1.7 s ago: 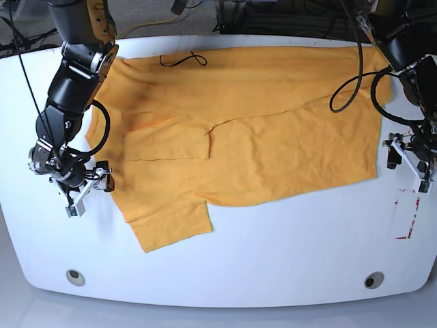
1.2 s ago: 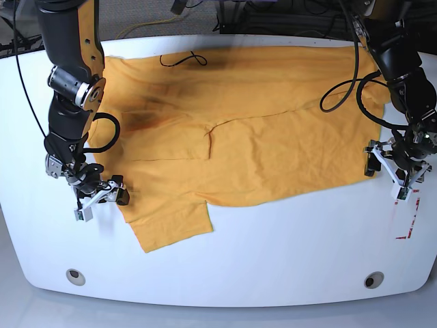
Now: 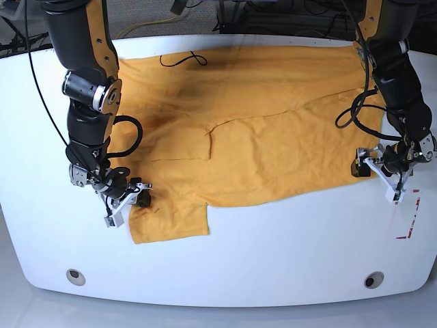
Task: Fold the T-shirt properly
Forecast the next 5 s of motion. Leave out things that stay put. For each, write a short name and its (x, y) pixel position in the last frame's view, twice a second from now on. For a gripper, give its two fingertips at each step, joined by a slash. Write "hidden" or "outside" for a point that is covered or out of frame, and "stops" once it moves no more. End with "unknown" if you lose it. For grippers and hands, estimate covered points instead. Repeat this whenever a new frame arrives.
orange T-shirt: (229, 129) (229, 129) (231, 127) (233, 125) (235, 115) (233, 100) (231, 93) (231, 91) (231, 91) (229, 108) (222, 129)
robot's left gripper: (383, 177)/(357, 177) (364, 188)/(354, 188) (363, 201)/(362, 201) (367, 197)/(366, 197) (365, 173)/(364, 173) (369, 143)/(368, 143) (382, 123)/(366, 112) (402, 143)/(377, 130) (380, 117)/(357, 102) (376, 99)/(359, 87) (357, 126)/(341, 112)
robot's right gripper: (146, 203)/(142, 202) (146, 204)/(142, 203) (125, 218)/(124, 218) (92, 211)/(92, 211) (80, 169)/(80, 169) (96, 117)/(96, 117) (110, 92)/(89, 101) (94, 99)/(71, 101) (131, 111)/(108, 114) (131, 107)/(120, 109) (109, 152)/(100, 153)

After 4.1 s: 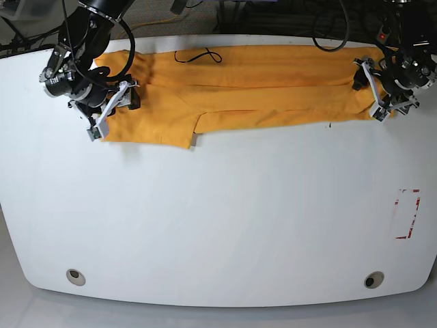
orange T-shirt: (231, 91) (229, 112) (217, 133) (214, 133) (212, 130) (210, 129) (210, 129) (210, 129) (209, 131) (195, 133) (182, 133)
robot's left gripper: (380, 109)/(357, 94) (372, 101)/(355, 89) (363, 132)/(347, 119) (383, 114)/(368, 98) (372, 134)/(353, 119) (397, 131)/(367, 126) (370, 123)/(344, 122) (352, 128)/(329, 128) (340, 129)/(338, 129) (276, 146)/(274, 145) (233, 156)/(230, 154)
robot's right gripper: (136, 107)/(114, 111) (130, 118)/(119, 120) (102, 155)/(93, 155) (100, 157)/(90, 157) (97, 152)/(87, 153) (96, 152)/(86, 154) (102, 144)/(92, 146) (105, 141)/(94, 143) (108, 138)/(97, 139) stops

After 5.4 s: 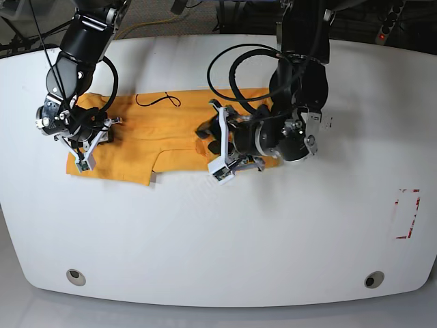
robot's left gripper: (210, 151)/(201, 140) (207, 173)/(186, 145) (256, 156)/(236, 131) (246, 116)/(235, 95) (298, 150)/(280, 131) (268, 138)/(251, 118) (298, 168)/(278, 156) (289, 151)/(271, 142) (284, 152)/(266, 141) (260, 148)/(243, 136) (254, 137)/(252, 136)
robot's right gripper: (110, 138)/(99, 140) (111, 138)/(100, 140) (110, 145)/(99, 147) (82, 155)/(55, 154) (76, 140)/(57, 130) (79, 138)/(61, 129) (79, 138)/(62, 128) (93, 141)/(75, 133) (111, 146)/(92, 139) (107, 138)/(105, 137) (103, 150)/(101, 151)

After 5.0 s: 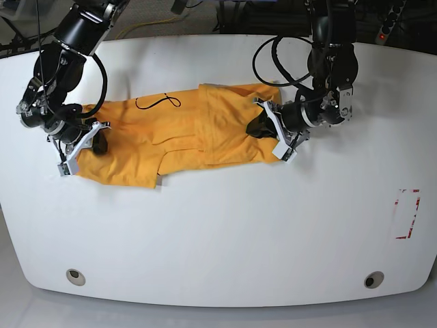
orange T-shirt: (178, 133) (197, 132) (219, 131) (231, 130) (248, 134) (260, 137) (263, 137) (266, 136) (267, 134) (266, 132) (267, 141)
robot's left gripper: (254, 137)/(252, 136) (254, 135)/(254, 135) (258, 136)/(257, 136) (258, 137)/(257, 136) (269, 142)/(268, 142) (308, 150)/(294, 143) (367, 145)/(352, 138) (398, 143)/(384, 138) (357, 148)/(343, 138) (290, 139)/(278, 126) (299, 135)/(288, 124)
robot's right gripper: (103, 150)/(101, 151) (136, 157)/(133, 158) (208, 135)/(206, 137) (249, 127)/(241, 132) (258, 129)/(235, 147) (253, 114)/(232, 133) (255, 122)/(236, 138) (323, 83)/(310, 105) (278, 129)/(260, 149) (239, 173)/(232, 177) (219, 164)/(213, 168)

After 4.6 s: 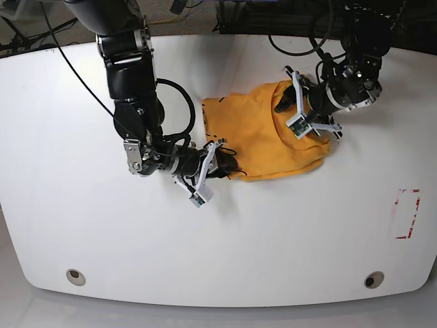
orange T-shirt: (266, 132) (267, 143) (269, 154) (270, 157) (290, 156) (301, 154) (308, 152) (328, 148) (368, 141) (409, 135) (431, 125)
robot's left gripper: (288, 131)/(277, 117) (304, 146)/(293, 135) (322, 190)/(311, 176) (283, 156)/(272, 143) (312, 148)/(301, 136) (354, 160)/(344, 147) (320, 181)/(296, 158) (324, 155)/(295, 149) (341, 149)/(313, 147) (423, 133)/(399, 130) outside/(433, 113)
robot's right gripper: (234, 170)/(228, 173) (213, 161)/(207, 165) (215, 157)/(208, 163) (213, 176)/(207, 180) (218, 149)/(212, 153) (248, 117)/(242, 123) (234, 117)/(228, 122) (220, 125)/(214, 130) stops

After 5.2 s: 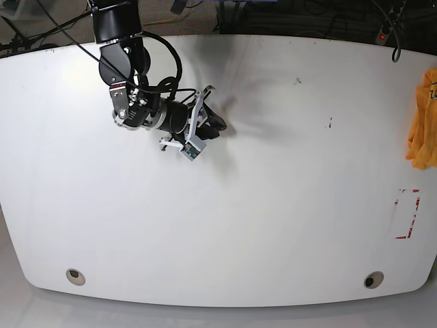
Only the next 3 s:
robot's left gripper: outside (391, 174)/(365, 165) (345, 136)/(317, 127) (337, 45)/(308, 39) outside outside outside
robot's right gripper: (221, 129)/(215, 135) (190, 151)/(182, 157) (137, 126)/(129, 128) (125, 47)/(118, 47) outside outside outside

